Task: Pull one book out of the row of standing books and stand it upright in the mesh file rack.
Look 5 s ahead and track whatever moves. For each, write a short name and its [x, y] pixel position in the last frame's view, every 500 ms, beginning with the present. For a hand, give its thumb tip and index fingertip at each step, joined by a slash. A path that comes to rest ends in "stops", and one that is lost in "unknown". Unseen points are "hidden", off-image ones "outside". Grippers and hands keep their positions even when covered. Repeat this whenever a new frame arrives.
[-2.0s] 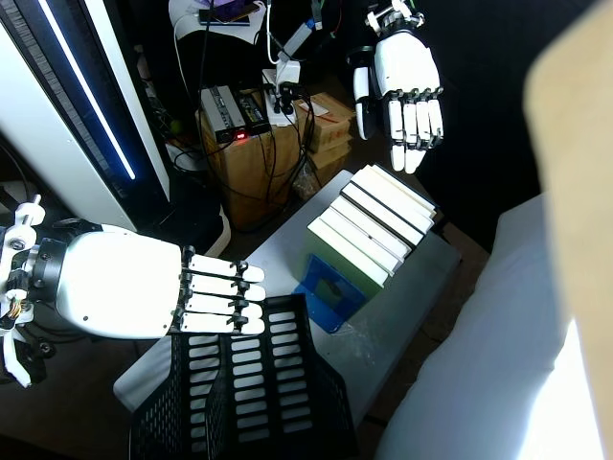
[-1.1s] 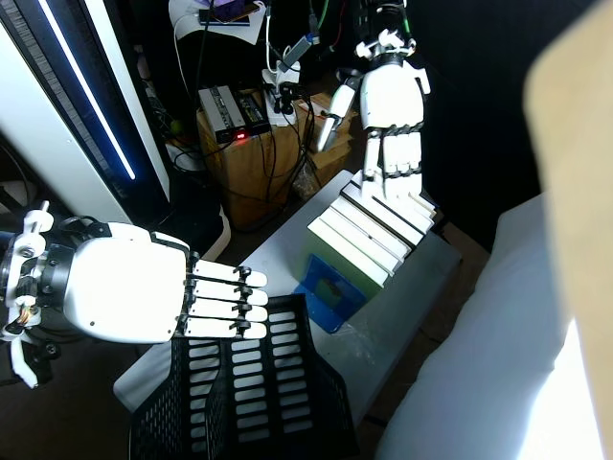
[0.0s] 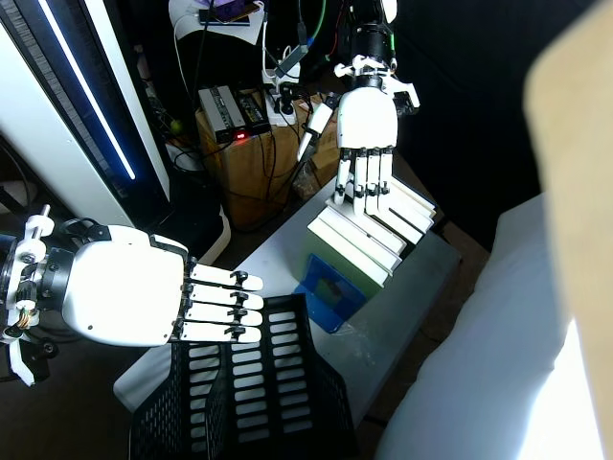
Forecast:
grey paperback book: [354, 246] [344, 240] [332, 231] [327, 227] [321, 223] stops
left robot hand: [201, 267] [199, 269] [197, 271] [196, 273] [195, 274] [194, 275] [223, 238] [252, 202] [275, 170] [285, 157] [289, 158]
right robot hand: [299, 160]/[338, 202] [286, 150]/[323, 196] [264, 135]/[298, 182] [250, 128]/[281, 175] [239, 116]/[266, 162] [259, 114]/[276, 162] [322, 103]/[360, 132] [386, 92]/[444, 101] [415, 83]/[482, 82] [416, 79]/[482, 76] [415, 74]/[478, 69]

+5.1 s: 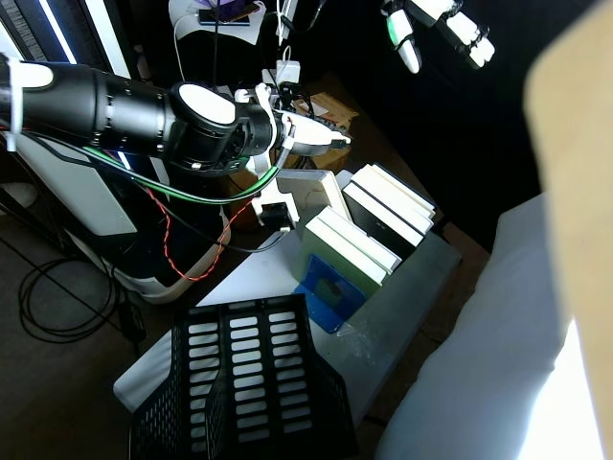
grey paperback book: [321, 222] [321, 222] [321, 222] [321, 222] [318, 224] [318, 226] [319, 228] [324, 224] [331, 218] [338, 212] [346, 206]
left robot hand: [290, 158] [285, 163] [283, 174] [283, 182] [283, 189] [285, 194] [289, 198] [299, 196] [310, 192] [318, 185] [325, 178]
right robot hand: [416, 72]/[478, 66] [419, 62]/[478, 55] [418, 60]/[477, 54] [420, 59]/[477, 54] [418, 61]/[476, 55] [416, 60]/[475, 54] [416, 58]/[474, 51] [414, 59]/[472, 53] [412, 61]/[470, 56] [413, 62]/[471, 56] [414, 65]/[474, 59]

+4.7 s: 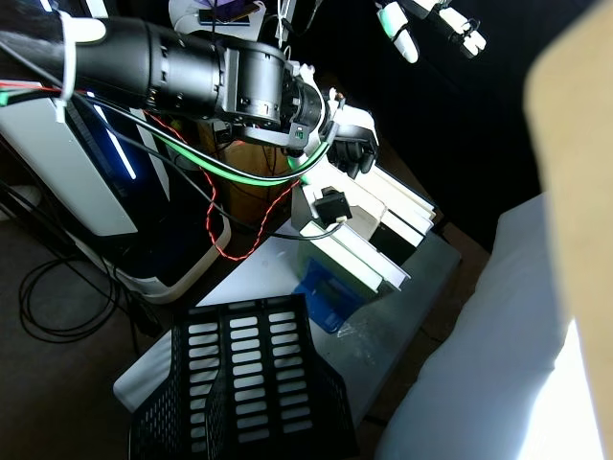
grey paperback book: [341, 210] [349, 203] [352, 199] [355, 197] [356, 197] [356, 199] [354, 204] [355, 208] [368, 207] [381, 206] [395, 210]
left robot hand: [322, 182] [327, 176] [328, 172] [329, 170] [329, 171] [329, 174] [328, 180] [329, 186] [342, 192] [355, 197] [364, 206]
right robot hand: [414, 62]/[472, 56] [414, 67]/[475, 61] [414, 69]/[475, 65] [415, 71]/[474, 67] [414, 69]/[473, 65] [414, 68]/[472, 63] [413, 68]/[472, 64] [413, 69]/[471, 65] [411, 72]/[471, 69] [410, 76]/[471, 72] [410, 78]/[471, 74]

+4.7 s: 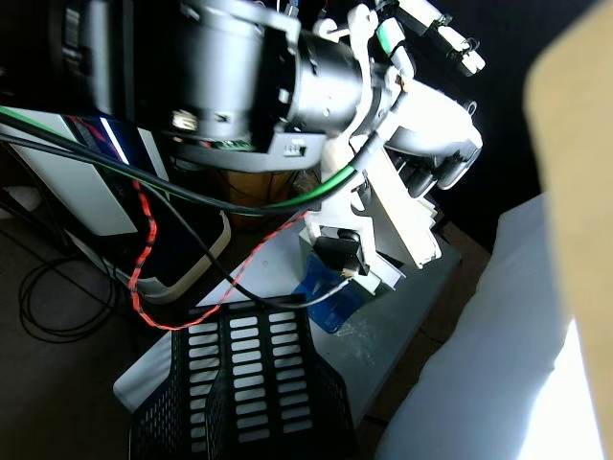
grey paperback book: [386, 206] [402, 213] [418, 220] [384, 251] [351, 282] [322, 305] [315, 296] [307, 335] [299, 373] [297, 384] [295, 396]
left robot hand: [360, 199] [366, 210] [372, 220] [341, 246] [311, 272] [287, 294] [292, 296] [284, 328] [275, 354] [274, 363] [272, 372]

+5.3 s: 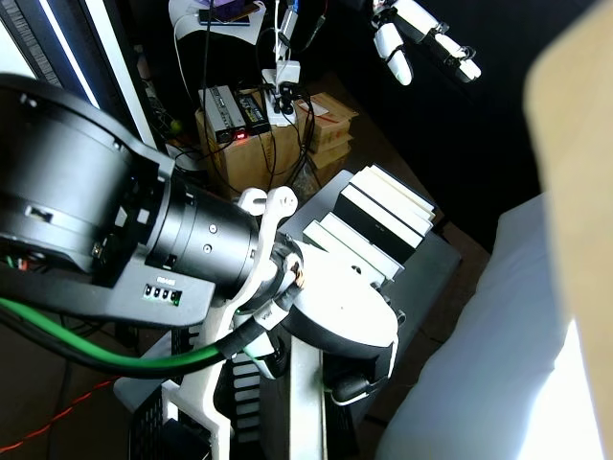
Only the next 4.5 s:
grey paperback book: [294, 402] [288, 405] [282, 406] [265, 373] [285, 391] [290, 393] [295, 394] stops
left robot hand: [271, 378] [267, 380] [263, 381] [272, 369] [266, 356] [280, 309] [294, 261] [279, 232] [241, 209] [203, 195]
right robot hand: [407, 84]/[467, 80] [407, 84]/[467, 80] [406, 85]/[466, 81] [406, 86]/[466, 82] [406, 86]/[466, 82] [407, 88]/[472, 86] [409, 91]/[479, 89] [387, 101]/[457, 109] [355, 112]/[418, 129] [331, 117]/[385, 138]

